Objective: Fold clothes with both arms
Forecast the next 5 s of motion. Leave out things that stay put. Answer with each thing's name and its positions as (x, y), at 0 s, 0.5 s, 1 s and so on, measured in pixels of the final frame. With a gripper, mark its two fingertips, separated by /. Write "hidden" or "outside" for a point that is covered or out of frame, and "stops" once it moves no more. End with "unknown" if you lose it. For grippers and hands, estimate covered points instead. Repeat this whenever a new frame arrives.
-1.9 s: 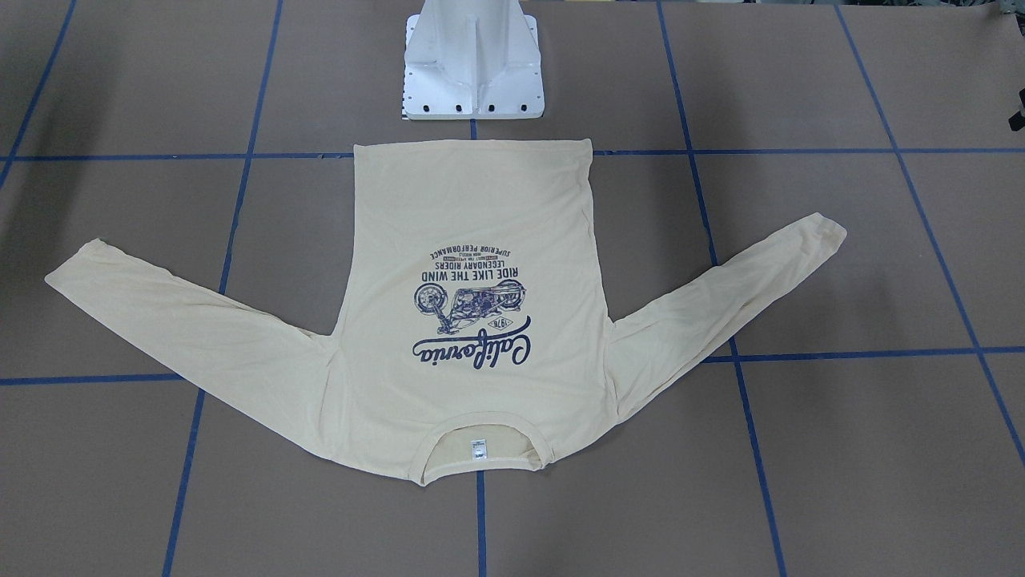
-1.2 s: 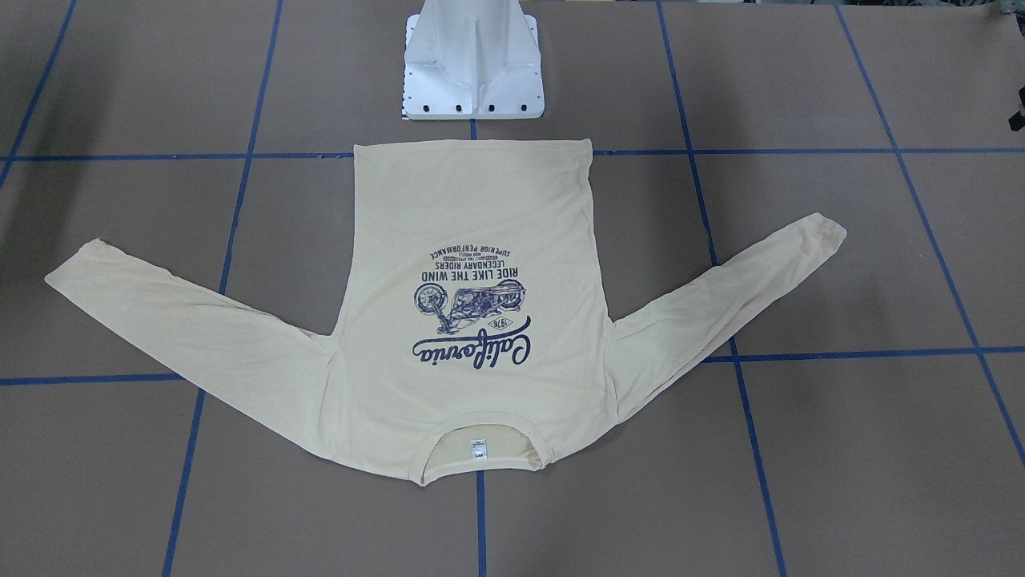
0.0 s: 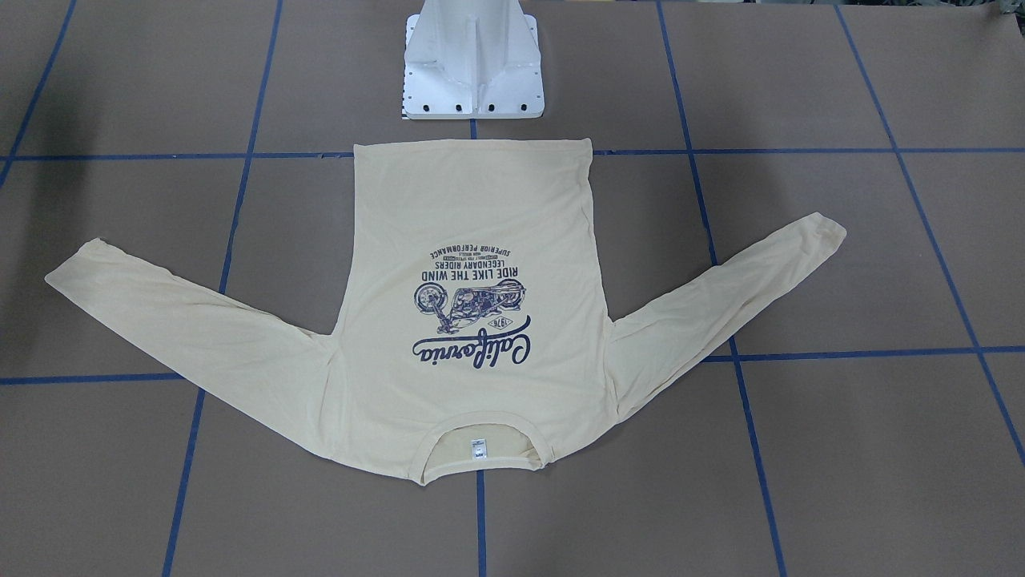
cream long-sleeved printed shirt: (458, 316) (458, 316) (458, 316) (458, 316) (458, 316) (458, 316) (459, 316) (460, 316) (465, 317) (475, 318) (484, 320)
robot's right gripper: outside (32, 251)/outside (78, 271)/(38, 274) (67, 279)/(43, 280) (65, 279)/(42, 280) (66, 280)/(43, 281) (65, 280)/(47, 281) (63, 279)/(62, 279) (100, 283)/(99, 283) (194, 318)/(193, 318) (360, 318)/(359, 318)

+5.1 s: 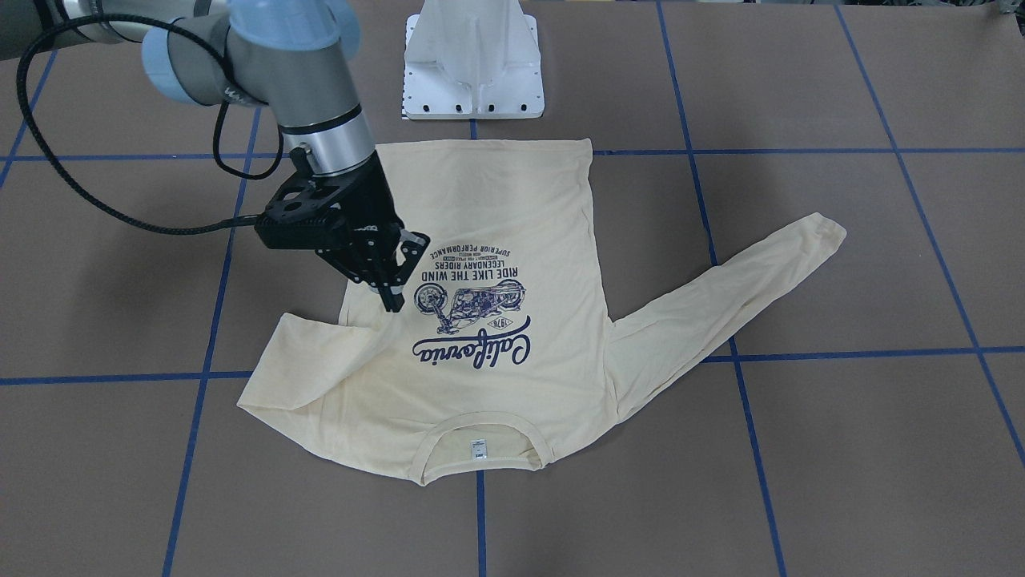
cream long-sleeved printed shirt: (487, 321) (500, 318) (507, 315) stops
robot's left gripper: outside outside outside outside outside/(986, 188) (963, 236)/(903, 202) (913, 229)/(857, 206) (876, 227)/(826, 214) (852, 237)/(804, 219) (863, 241)/(815, 227) (854, 241)/(820, 232)
robot's right gripper: (392, 310)/(392, 310) (524, 315)/(523, 315) (625, 319)/(624, 318) (675, 339)/(626, 327) (576, 361)/(506, 338) (377, 329)/(312, 317) (205, 297)/(135, 297) (68, 271)/outside (48, 265)/outside stops

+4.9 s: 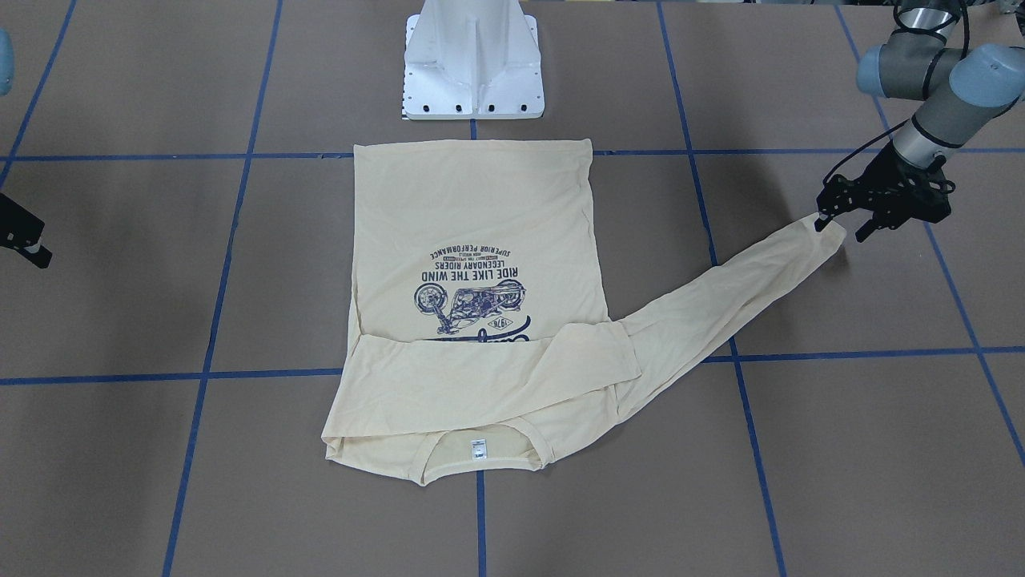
cream long-sleeved printed shirt: (508, 314) (508, 314) (508, 314) (508, 314) (507, 314) (505, 314) (496, 315) (487, 317) stops
robot's left gripper: (859, 241)/(818, 230) (846, 241)/(825, 236) (844, 241)/(824, 235) (841, 240)/(822, 236) (828, 238)/(827, 237) (788, 220)/(787, 219) (686, 231)/(683, 230) (528, 266)/(526, 266) (401, 290)/(399, 290) (367, 277)/(339, 281) (388, 257)/(323, 261)
robot's right gripper: (46, 263)/outside (46, 263)/outside (47, 262)/outside (47, 262)/outside (47, 263)/outside (46, 264)/outside (46, 266)/outside (46, 266)/outside (46, 267)/outside (47, 268)/outside (78, 267)/(10, 274)

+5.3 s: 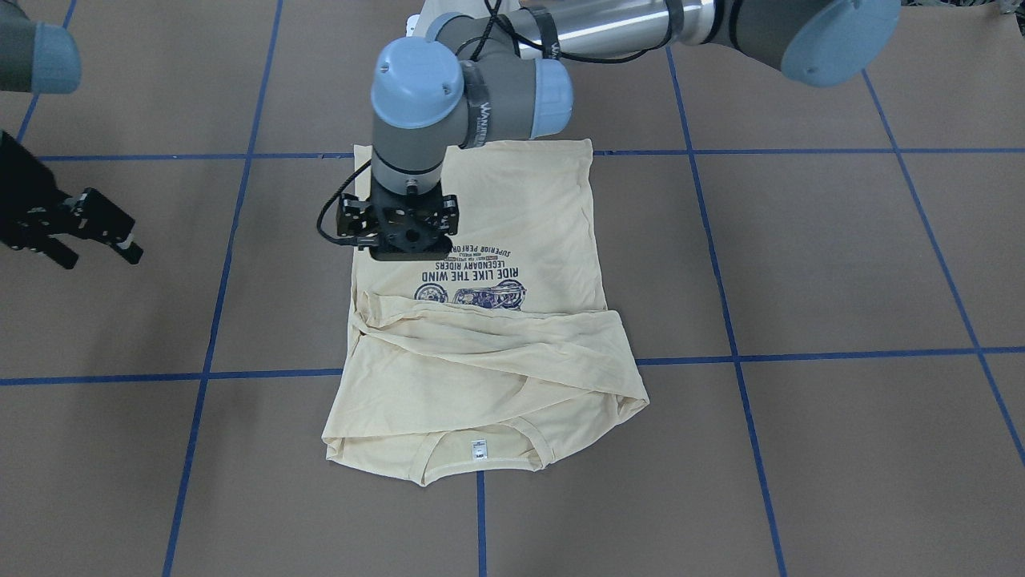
robot's left gripper: (434, 244)/(372, 243) (538, 179)/(485, 169) (574, 150)/(523, 139) (585, 146)/(539, 138) (591, 145)/(554, 139) (591, 147)/(563, 143) (595, 149)/(568, 147) (597, 151)/(571, 150) (589, 151)/(578, 151) (580, 149)/(580, 149) (577, 146)/(577, 146)
robot's right gripper: (146, 255)/(86, 260) (249, 189)/(196, 192) (309, 151)/(260, 151) (334, 142)/(285, 141) (353, 140)/(303, 138) (361, 138)/(311, 135) (362, 139)/(312, 136) (362, 140)/(312, 136) (362, 140)/(312, 136) (371, 142)/(323, 136) (370, 150)/(340, 146)

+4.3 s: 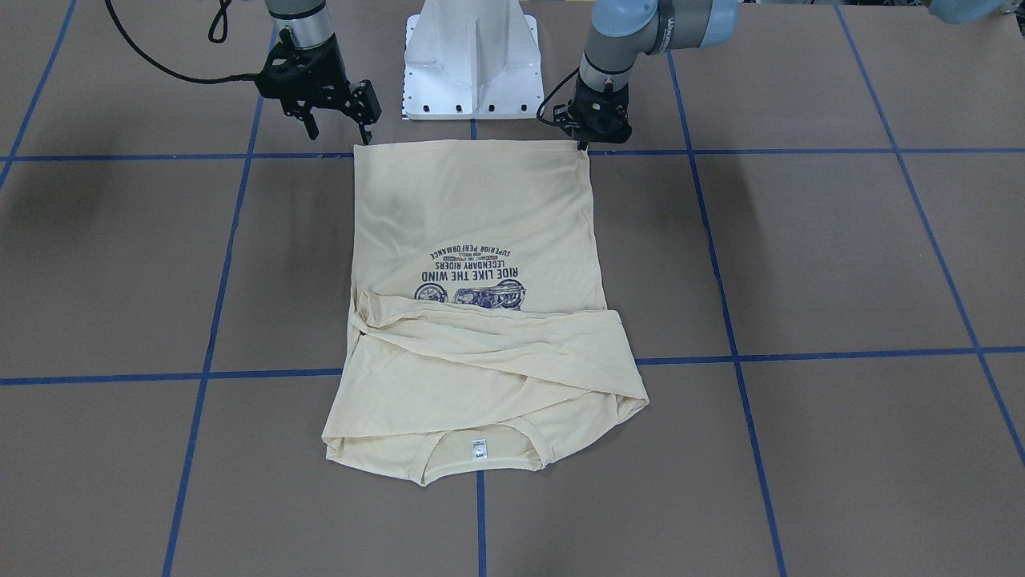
cream long-sleeved printed shirt: (481, 317) (481, 317) (481, 317) (481, 317) (481, 317) (481, 309) (481, 248) (481, 186) (488, 219) (496, 256) (499, 273)
robot's left gripper: (582, 150)/(581, 150) (578, 147)/(578, 147) (576, 145)/(576, 145) (575, 144)/(574, 144) (573, 142)/(573, 142) (571, 134)/(571, 134) (564, 51)/(564, 51) (572, 16)/(572, 16) (572, 117)/(571, 117) (592, 136)/(592, 136) (604, 225)/(604, 225)
robot's right gripper: (367, 143)/(318, 138) (374, 146)/(332, 141) (367, 151)/(348, 149) (365, 153)/(347, 151) (366, 153)/(352, 151) (363, 149)/(362, 149) (355, 82)/(354, 82) (342, 46)/(341, 46) (370, 160)/(369, 160) (366, 198)/(365, 198) (389, 275)/(388, 275)

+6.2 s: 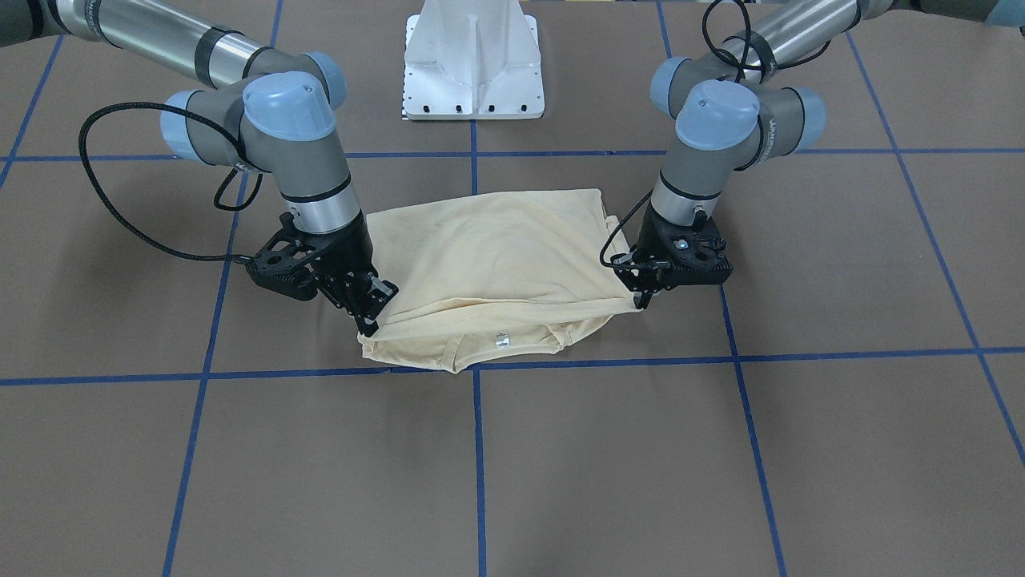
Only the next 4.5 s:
cream long-sleeved printed shirt: (498, 276) (498, 276) (498, 276) (498, 276) (498, 276) (498, 276) (498, 276) (516, 290) (550, 319) (585, 347)
robot's left gripper: (640, 307)/(639, 307) (656, 292)/(631, 289) (669, 229)/(617, 217) (615, 193)/(574, 185) (600, 191)/(576, 187) (602, 192)/(578, 188) (598, 194)/(581, 191) (597, 196)/(596, 196) (656, 253)/(656, 253) (717, 393)/(716, 393)
robot's right gripper: (370, 333)/(369, 332) (369, 339)/(345, 332) (348, 337)/(294, 324) stops

